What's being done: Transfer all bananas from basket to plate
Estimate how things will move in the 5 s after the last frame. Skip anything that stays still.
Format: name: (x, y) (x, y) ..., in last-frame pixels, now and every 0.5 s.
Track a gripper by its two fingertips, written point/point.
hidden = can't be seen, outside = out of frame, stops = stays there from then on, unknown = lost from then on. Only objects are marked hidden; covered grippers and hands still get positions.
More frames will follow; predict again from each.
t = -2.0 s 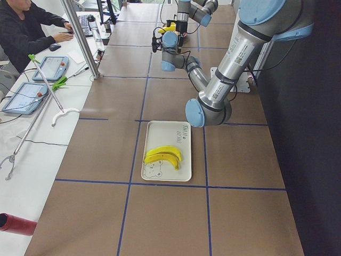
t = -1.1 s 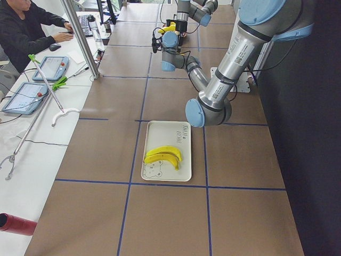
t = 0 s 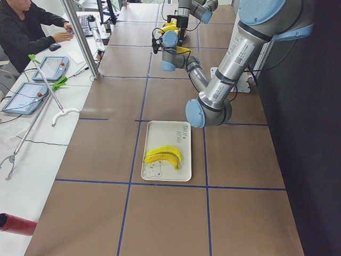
yellow banana: (177, 50) (172, 53) (169, 63) (169, 93) hidden hidden hidden hidden hidden hidden hidden
robot's left gripper: (168, 51)/(168, 45) (164, 53)/(163, 47) (157, 63)/(156, 57) (153, 94)/(152, 88) (159, 122)/(158, 116) (156, 137)/(155, 130) (152, 144)/(152, 129) (147, 140)/(146, 124) (143, 135)/(143, 120) (141, 134)/(141, 118) (139, 133)/(140, 118)
robot's right gripper: (181, 47)/(179, 47) (181, 41)/(179, 42) (176, 30)/(176, 31) (167, 23)/(168, 23) (165, 23)/(166, 22) (164, 24)/(165, 22) (164, 23)/(164, 22) (166, 22)/(166, 19) (169, 21)/(169, 17) (171, 28)/(171, 23) (172, 30)/(172, 25)

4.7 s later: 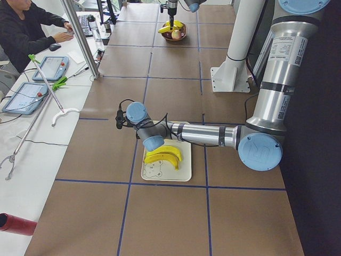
curved yellow banana: (168, 29) (168, 29) (168, 28) (166, 23) (165, 27) (164, 33) (168, 39) (173, 46) (174, 47) (171, 51) (167, 56)
robot's left gripper: (140, 134)/(141, 118) (139, 133)/(140, 118) (139, 133)/(140, 118) (138, 126)/(138, 111) (139, 113)/(139, 99) (145, 93)/(142, 80) (158, 66)/(154, 53) (165, 54)/(161, 41) (169, 52)/(165, 39) (169, 50)/(166, 40) (166, 48)/(164, 43)
robot's right gripper: (172, 30)/(171, 25) (173, 31)/(172, 25) (172, 30)/(172, 27) (170, 23)/(170, 22) (164, 22)/(164, 21) (167, 32)/(167, 32) (173, 42)/(173, 43) (176, 45)/(176, 46) stops

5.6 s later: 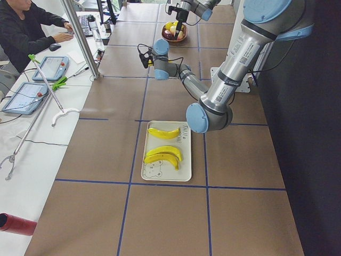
curved yellow banana: (161, 63) (165, 94) (169, 125) (171, 138) (172, 145) stops
robot's left gripper: (154, 65)/(152, 60) (151, 101)/(150, 96) (160, 130)/(159, 125) (165, 139)/(162, 131) (156, 136)/(153, 122) (140, 136)/(139, 121) (128, 151)/(134, 137) (135, 171)/(140, 153) (136, 187)/(141, 168) (139, 190)/(144, 171) (139, 190)/(144, 170)
robot's right gripper: (177, 38)/(176, 40) (171, 31)/(171, 33) (167, 29)/(168, 29) (165, 27)/(167, 27) (164, 22)/(165, 20) (164, 13)/(163, 9) (167, 2)/outside outside (172, 1)/outside (172, 3)/outside (173, 2)/outside

